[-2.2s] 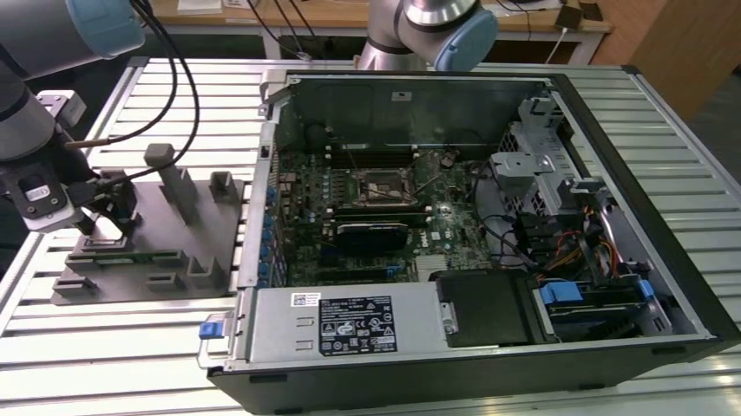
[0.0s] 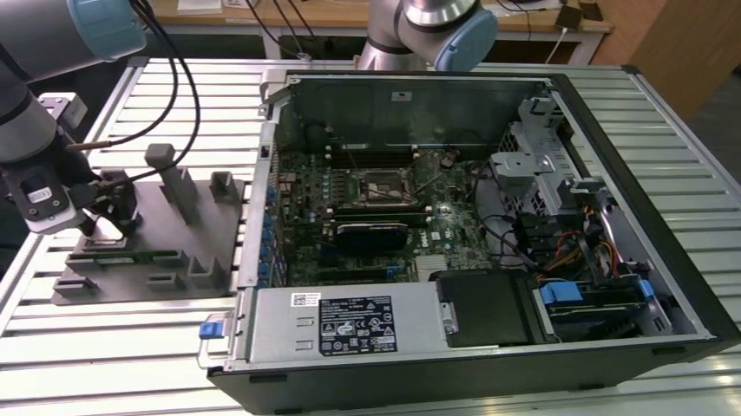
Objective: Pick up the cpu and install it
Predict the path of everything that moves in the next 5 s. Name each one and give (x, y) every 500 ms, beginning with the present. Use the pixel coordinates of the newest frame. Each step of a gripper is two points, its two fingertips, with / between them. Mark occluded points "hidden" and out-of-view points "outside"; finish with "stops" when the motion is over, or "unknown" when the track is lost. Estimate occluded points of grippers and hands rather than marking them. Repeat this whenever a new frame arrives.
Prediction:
silver square CPU: (109, 232) (104, 227) (98, 221) (92, 214) (86, 208) (81, 201) (75, 195) (67, 186) (58, 175) (47, 162) (35, 148)
gripper: (136, 233)/(105, 234) (133, 229)/(102, 230) (129, 225)/(98, 225) (125, 219)/(92, 220) (120, 213)/(87, 214) (115, 207)/(81, 208) (110, 200)/(75, 200) (104, 192)/(68, 192) (96, 182)/(60, 183) (88, 172)/(51, 173) (76, 156)/(37, 157)

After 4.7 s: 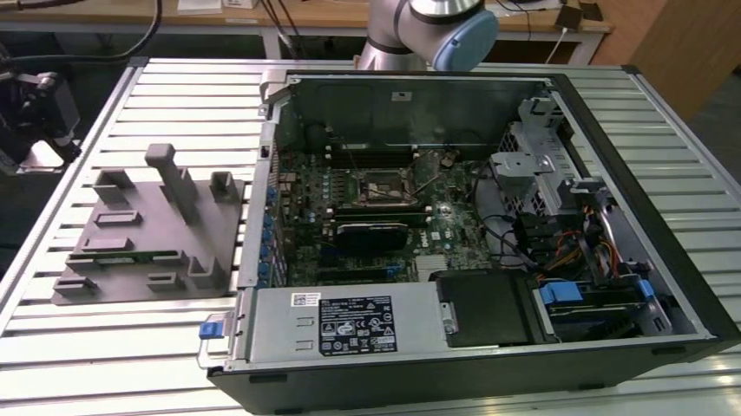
silver square CPU: (43, 157) (29, 142) (21, 132) (14, 123) (9, 117) (23, 117) (37, 117) (51, 117) (66, 117) (85, 117) (103, 116)
gripper: (83, 165)/(45, 166) (73, 151)/(32, 152) (64, 139)/(22, 140) (57, 129)/(14, 130) (56, 129)/(14, 130) (62, 129)/(19, 130) (76, 129)/(34, 130) (93, 129)/(51, 130) (110, 129)/(68, 130) (126, 128)/(84, 129) (143, 128)/(101, 129)

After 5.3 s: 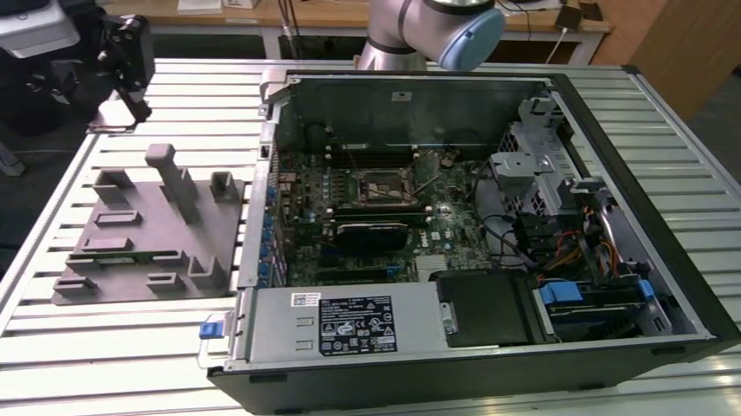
silver square CPU: (113, 116) (133, 115) (151, 114) (170, 114) (191, 114) (223, 116) (235, 116) (250, 118) (266, 119) (282, 121) (298, 123)
gripper: (153, 128)/(111, 129) (170, 128)/(129, 129) (187, 128)/(145, 129) (205, 128)/(164, 129) (225, 128)/(184, 129) (253, 129)/(213, 130) (265, 130)/(225, 131) (281, 131)/(241, 132) (297, 132)/(257, 133) (310, 134)/(271, 134) (323, 136)/(284, 137)

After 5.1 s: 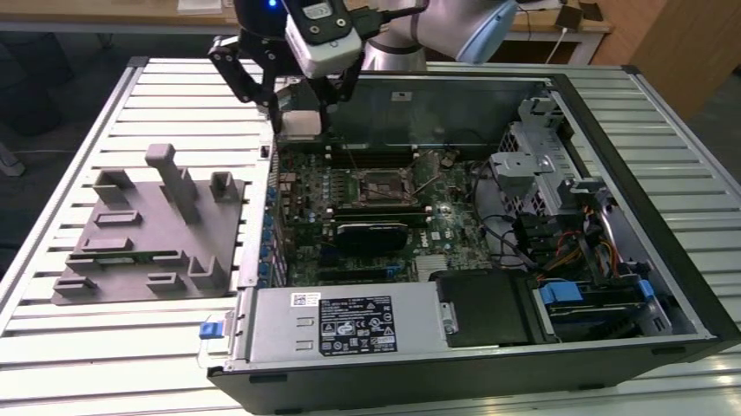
silver square CPU: (301, 124) (314, 126) (328, 129) (343, 132) (355, 135) (367, 138) (379, 140) (391, 143) (396, 148) (396, 152) (396, 155)
gripper: (325, 136)/(287, 137) (339, 139)/(301, 139) (353, 141)/(316, 142) (367, 143)/(330, 144) (381, 145)/(344, 146) (393, 148)/(357, 148) (405, 150)/(369, 151) (412, 153)/(377, 154) (413, 158)/(378, 159) (413, 161)/(378, 162) (412, 164)/(378, 165)

